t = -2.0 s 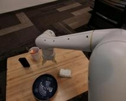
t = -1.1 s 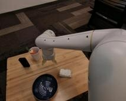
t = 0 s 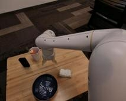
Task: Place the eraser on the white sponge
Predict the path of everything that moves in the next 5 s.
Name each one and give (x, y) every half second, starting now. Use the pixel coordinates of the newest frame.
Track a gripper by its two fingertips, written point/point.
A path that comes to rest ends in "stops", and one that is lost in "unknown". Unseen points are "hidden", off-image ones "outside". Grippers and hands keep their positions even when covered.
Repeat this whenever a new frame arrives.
robot's right gripper: (44, 64)/(56, 63) (44, 64)/(56, 63) (44, 64)/(56, 63) (44, 63)/(56, 62) (36, 59)/(48, 54) (22, 62)/(32, 52) (18, 63)/(24, 51) (18, 63)/(24, 51) (18, 62)/(22, 50) (19, 63)/(21, 52) (19, 65)/(20, 55)

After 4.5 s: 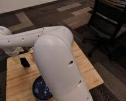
black eraser: (24, 62) (25, 62) (25, 61) (25, 59) (30, 53) (43, 56) (53, 64) (62, 69) (66, 69) (68, 69) (70, 70)
robot's right gripper: (19, 63)/(21, 52) (19, 65)/(20, 55) (20, 63)/(21, 57) (19, 57)/(19, 56) (27, 51)/(27, 50) (37, 53)/(38, 52) (49, 61)/(50, 60) (60, 66)/(61, 65) (63, 65)/(64, 64) (65, 65)/(65, 64) (66, 66)/(67, 65)

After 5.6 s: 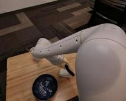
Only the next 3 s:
robot's right gripper: (66, 66)/(67, 66) (66, 66)/(67, 66) (62, 65)/(63, 65) (59, 68)/(60, 67) (61, 71)/(62, 70) (65, 70)/(66, 69) (63, 70)/(68, 67)

